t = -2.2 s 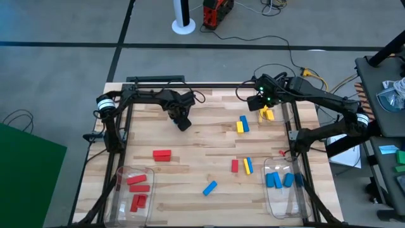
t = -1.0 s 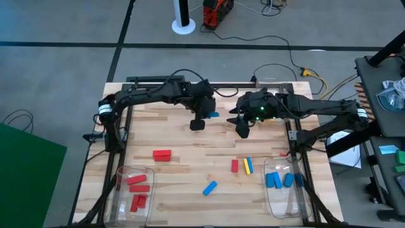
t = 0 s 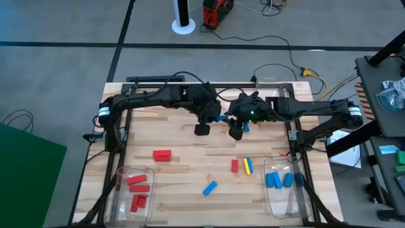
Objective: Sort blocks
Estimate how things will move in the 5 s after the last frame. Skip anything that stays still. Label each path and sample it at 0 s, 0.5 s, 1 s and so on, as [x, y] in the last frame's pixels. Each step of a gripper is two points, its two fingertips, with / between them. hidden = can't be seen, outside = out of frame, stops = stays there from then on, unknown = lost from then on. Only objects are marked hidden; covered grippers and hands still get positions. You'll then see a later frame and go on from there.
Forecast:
blue block: [221, 118] [231, 128] [242, 139] [256, 154] [273, 178] [277, 182] [276, 181] [275, 181] [274, 182] [273, 182] [273, 186]
left gripper: [216, 115]/[216, 121] [216, 113]/[216, 122] [215, 111]/[215, 124] [213, 110]/[213, 125] [211, 111]/[212, 125] stops
right gripper: [225, 114]/[223, 120] [234, 124]/[234, 131] [243, 135]/[245, 141] [255, 150]/[259, 156] [272, 174]/[277, 179] [275, 178]/[280, 182] [274, 177]/[279, 182] [274, 177]/[278, 182] [273, 178]/[277, 183] [272, 179]/[277, 183] [272, 182]/[276, 187]

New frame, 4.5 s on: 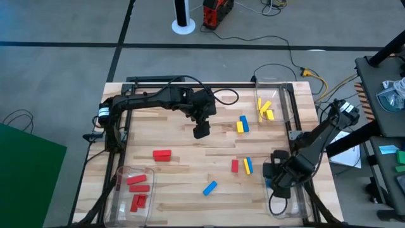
blue block: [273, 182] [273, 186] [271, 194] [270, 200] stops
left gripper: [209, 113]/[210, 127] [209, 113]/[210, 127] [209, 113]/[210, 127] [205, 123]/[205, 138] [198, 136]/[196, 150] [181, 144]/[176, 157] [167, 147]/[157, 156] [168, 148]/[158, 157] [168, 146]/[159, 155] [168, 140]/[162, 151] [166, 140]/[163, 151]
right gripper: [272, 179]/[277, 183] [272, 182]/[276, 187] [273, 184]/[279, 192] [262, 174]/[270, 183] [247, 162]/[254, 171] [231, 150]/[237, 160] [227, 138]/[233, 148] [223, 130]/[230, 139] stops

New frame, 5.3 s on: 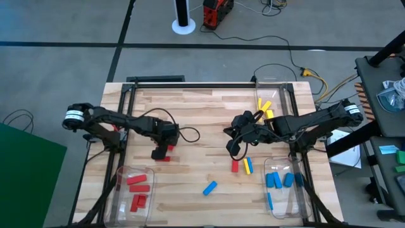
red block: [166, 146] [166, 146] [169, 144] [167, 145] [152, 157] [129, 179] [128, 192] [128, 197] stops
left gripper: [166, 141]/[163, 150] [166, 143]/[164, 149] [168, 141]/[167, 147] [166, 141]/[165, 148] [150, 154]/[150, 160] [128, 176]/[127, 182] [127, 189]/[125, 195] [128, 193]/[126, 200] [131, 189]/[127, 202] [147, 168]/[139, 179] [157, 149]/[149, 160]
right gripper: [223, 130]/[230, 140] [223, 130]/[230, 140] [224, 130]/[231, 139] [224, 129]/[231, 139] [225, 130]/[232, 140] [225, 131]/[232, 141] [224, 132]/[232, 141] [224, 133]/[232, 142] [224, 133]/[232, 142] [223, 127]/[230, 136] [227, 127]/[236, 132]

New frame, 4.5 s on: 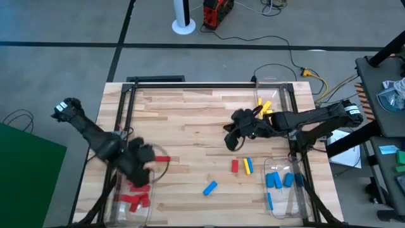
yellow block: hidden hidden hidden [240, 127] [240, 127] [240, 127] [239, 127] [238, 128] [236, 129] [232, 126] [238, 110]
left gripper: [147, 168]/[139, 179] [157, 149]/[149, 160] [167, 130]/[158, 140] [175, 115]/[166, 124] stops
right gripper: [223, 127]/[230, 136] [227, 127]/[236, 132] [231, 127]/[241, 128] [234, 127]/[245, 124] [234, 127]/[245, 124] [234, 127]/[244, 124] [234, 128]/[243, 125] [233, 128]/[241, 125] [232, 129]/[239, 126] [228, 126]/[235, 123] [234, 109]/[241, 106]

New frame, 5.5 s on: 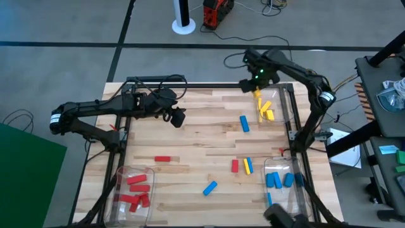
yellow block: [257, 92] [270, 88] [272, 88] [269, 90] [266, 91] [262, 92] hidden [261, 92] [261, 92] [261, 92] hidden
right gripper: [253, 92]/[260, 90] [266, 88]/[273, 86] [268, 88]/[275, 86] [266, 90]/[274, 87] [263, 91]/[273, 88] [261, 93]/[272, 89] [251, 115]/[260, 107] [247, 126]/[251, 116] [243, 127]/[250, 118] [238, 124]/[249, 118] [237, 120]/[249, 116]

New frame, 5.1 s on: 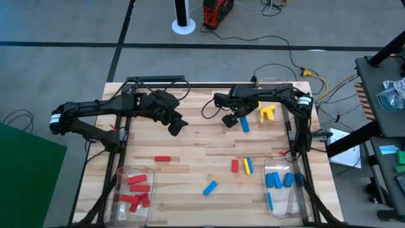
blue block: [244, 124] [244, 124] [244, 124] [242, 125] [240, 126] [239, 127] [236, 128] [235, 127] [245, 146] [262, 168] [273, 181]
right gripper: [237, 120]/[249, 116] [238, 122]/[249, 118] [238, 123]/[248, 119] [237, 124]/[246, 121] [236, 124]/[245, 122] [235, 126]/[243, 123] [232, 128]/[239, 125] [232, 128]/[238, 124] [245, 149]/[248, 143] [262, 171]/[265, 165] [273, 184]/[276, 178]

